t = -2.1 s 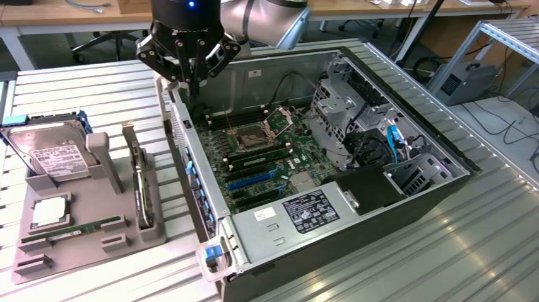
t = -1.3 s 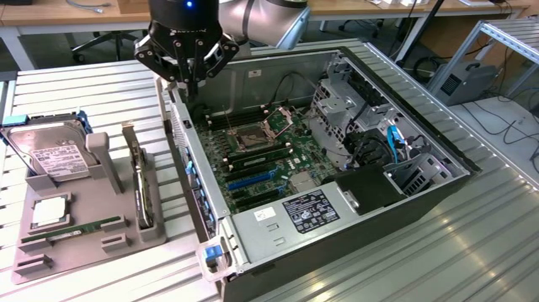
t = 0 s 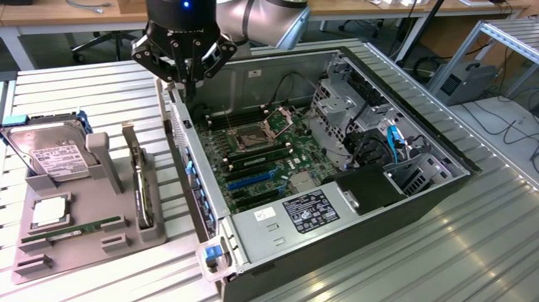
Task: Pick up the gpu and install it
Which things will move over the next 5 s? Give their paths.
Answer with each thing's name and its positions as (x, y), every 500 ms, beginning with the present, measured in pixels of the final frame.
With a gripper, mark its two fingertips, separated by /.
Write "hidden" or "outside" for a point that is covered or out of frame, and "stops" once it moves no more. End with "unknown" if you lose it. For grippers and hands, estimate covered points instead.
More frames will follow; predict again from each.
gripper: (191, 99)/(191, 99) (190, 99)/(190, 99) (190, 99)/(189, 100) (189, 100)/(188, 100) (188, 100)/(188, 100) (187, 101)/(187, 101) (182, 103)/(181, 103) (171, 106)/(171, 106) (163, 107)/(163, 107) stops

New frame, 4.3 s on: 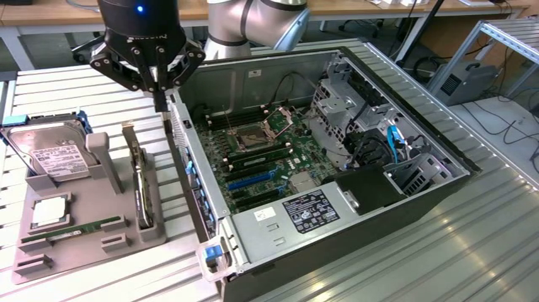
gripper: (162, 108)/(162, 108) (161, 109)/(161, 109) (160, 110)/(160, 110) (159, 111)/(159, 111) (158, 113)/(157, 113) (156, 114)/(155, 114) (154, 116)/(154, 116) (152, 119)/(152, 119) (150, 120)/(150, 121) (148, 122)/(148, 122) (146, 124)/(146, 124)

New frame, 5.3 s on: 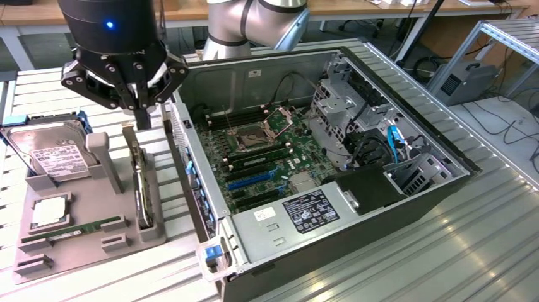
gripper: (145, 125)/(145, 125) (144, 127)/(143, 127) (142, 129)/(142, 129) (141, 131)/(140, 131) (139, 132)/(139, 132) (138, 134)/(137, 134) (136, 136)/(136, 136) (135, 137)/(134, 137) (134, 139)/(133, 139) (132, 141)/(132, 141) (131, 142)/(130, 142)

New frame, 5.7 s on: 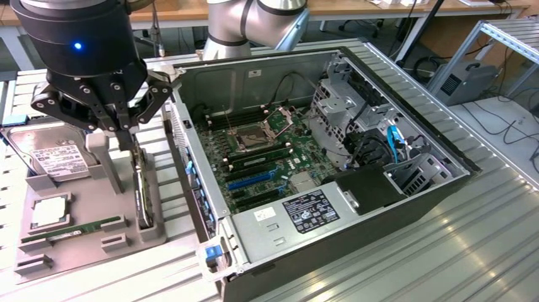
gripper: (129, 146)/(128, 146) (129, 146)/(128, 146) (129, 146)/(128, 146) (129, 146)/(128, 146) (136, 145)/(121, 147) (142, 143)/(114, 148) (142, 143)/(114, 148) (143, 144)/(114, 149) (143, 145)/(114, 150) stops

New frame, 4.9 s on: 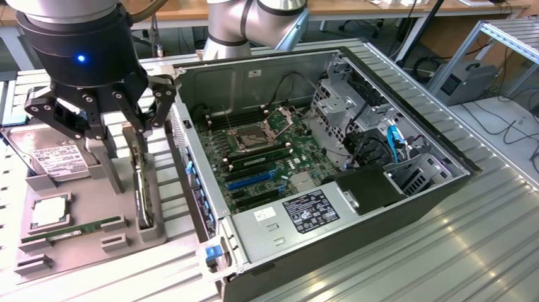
gripper: (144, 148)/(116, 153) (144, 150)/(116, 155) (145, 152)/(117, 157) (145, 153)/(118, 158) (145, 154)/(118, 159) (146, 155)/(119, 160) (146, 156)/(119, 161) (146, 157)/(120, 162) (147, 159)/(120, 164) stops

